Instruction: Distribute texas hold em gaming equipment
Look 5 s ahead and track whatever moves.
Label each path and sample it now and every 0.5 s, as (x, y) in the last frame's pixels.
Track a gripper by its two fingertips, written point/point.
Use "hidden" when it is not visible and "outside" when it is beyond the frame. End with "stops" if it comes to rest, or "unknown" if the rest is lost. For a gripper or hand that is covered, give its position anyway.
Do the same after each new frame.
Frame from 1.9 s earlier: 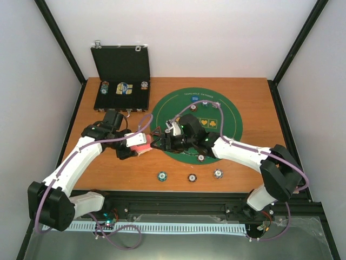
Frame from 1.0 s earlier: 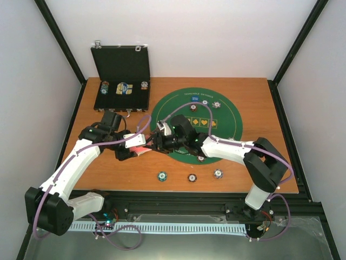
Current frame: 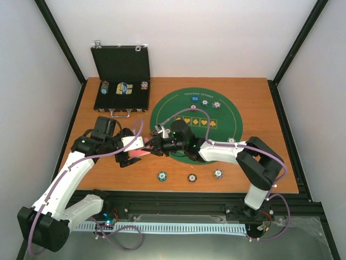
deck of red-backed cards: (138, 148) (138, 149) (137, 149) (137, 151) (137, 151) (136, 153) (135, 155) stops
red-backed playing card: (139, 147) (139, 148) (138, 149) (138, 151) (138, 150) (136, 152) (135, 155) stops
robot's left gripper: (136, 138)/(140, 160) (137, 140)/(141, 158) (138, 142)/(141, 161) (138, 144)/(140, 164) (138, 146)/(140, 161) (137, 148)/(138, 163) (136, 151)/(136, 166) stops
robot's right gripper: (141, 149)/(142, 149) (141, 150)/(141, 151) (141, 151)/(141, 152) (140, 152)/(140, 153) (139, 152)/(139, 153) (137, 154)/(139, 155) (135, 155)/(139, 157) (135, 157)/(140, 159) (135, 158)/(142, 161) (132, 159)/(138, 163) (137, 159)/(143, 162)

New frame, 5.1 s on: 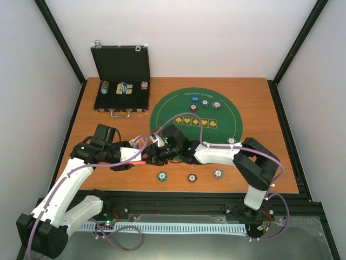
red-backed playing card: (136, 157) (139, 157) (143, 155) (152, 142) (164, 121) (156, 114) (156, 117) stops
robot's right gripper: (137, 159)/(144, 162) (141, 159)/(146, 161) (146, 159)/(146, 159) (157, 145)/(157, 145) (168, 123)/(168, 123) (159, 116)/(159, 116) (159, 118)/(164, 120) (163, 115)/(173, 118) (152, 152)/(163, 154) (143, 153)/(152, 156) (136, 155)/(144, 157)

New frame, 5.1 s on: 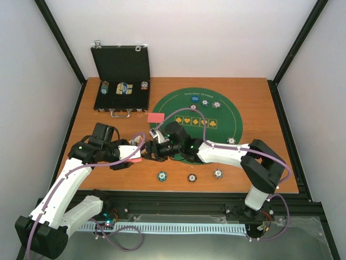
red-backed playing card: (132, 154) (132, 154) (132, 155) (135, 155) (138, 155) (141, 152) (156, 136) (181, 103) (185, 92) (192, 93) (193, 96)
robot's right gripper: (135, 155)/(144, 157) (128, 156)/(136, 159) (128, 156)/(134, 158) (133, 155)/(139, 157) (137, 156)/(143, 158) (142, 157)/(142, 157) (160, 139)/(160, 139) (190, 97)/(190, 97) (188, 98)/(188, 98) (195, 95)/(195, 95) (194, 93)/(200, 98)

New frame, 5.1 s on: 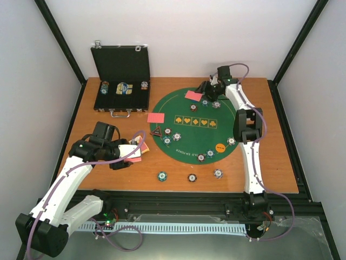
red-backed playing card: (132, 154) (132, 154) (132, 153) (132, 153) (132, 152) (132, 152) (133, 153) (134, 154) (137, 154) (139, 154) (175, 141)
robot's right gripper: (194, 92)/(201, 98) (202, 97)/(210, 103) (174, 131)/(186, 135) (155, 149)/(165, 151) (142, 154)/(151, 156) (133, 154)/(141, 157) (127, 156)/(135, 160) (132, 156)/(138, 159) (138, 155)/(141, 157) (143, 155)/(143, 155) (176, 142)/(176, 142)

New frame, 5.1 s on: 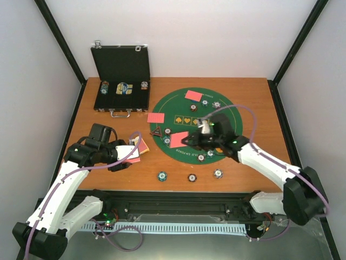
red-backed playing card: (179, 140) (209, 141) stops
robot's right gripper: (181, 141)/(182, 141) (212, 143)/(212, 143) (210, 139)/(210, 139) (211, 137)/(216, 140) (216, 129)/(225, 132) (169, 146)/(179, 149) (144, 151)/(152, 153) (135, 155)/(144, 158) (128, 155)/(136, 158) (123, 156)/(130, 159) (130, 156)/(135, 158)

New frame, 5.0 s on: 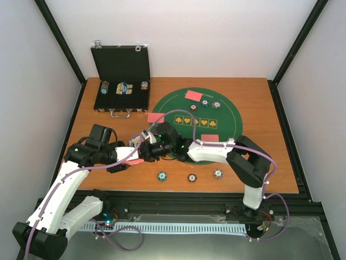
red-backed playing card: (134, 155) (138, 155) (143, 158) (156, 146) (155, 115) (154, 116) (152, 119) stops
robot's right gripper: (130, 156)/(134, 158) (134, 155)/(138, 157) (140, 157)/(143, 158) (154, 145)/(154, 146) (154, 113)/(154, 114) (152, 116)/(156, 118) (162, 111)/(168, 113) (160, 126)/(170, 129) (146, 151)/(155, 153) (134, 159)/(143, 161) (124, 158)/(132, 161)

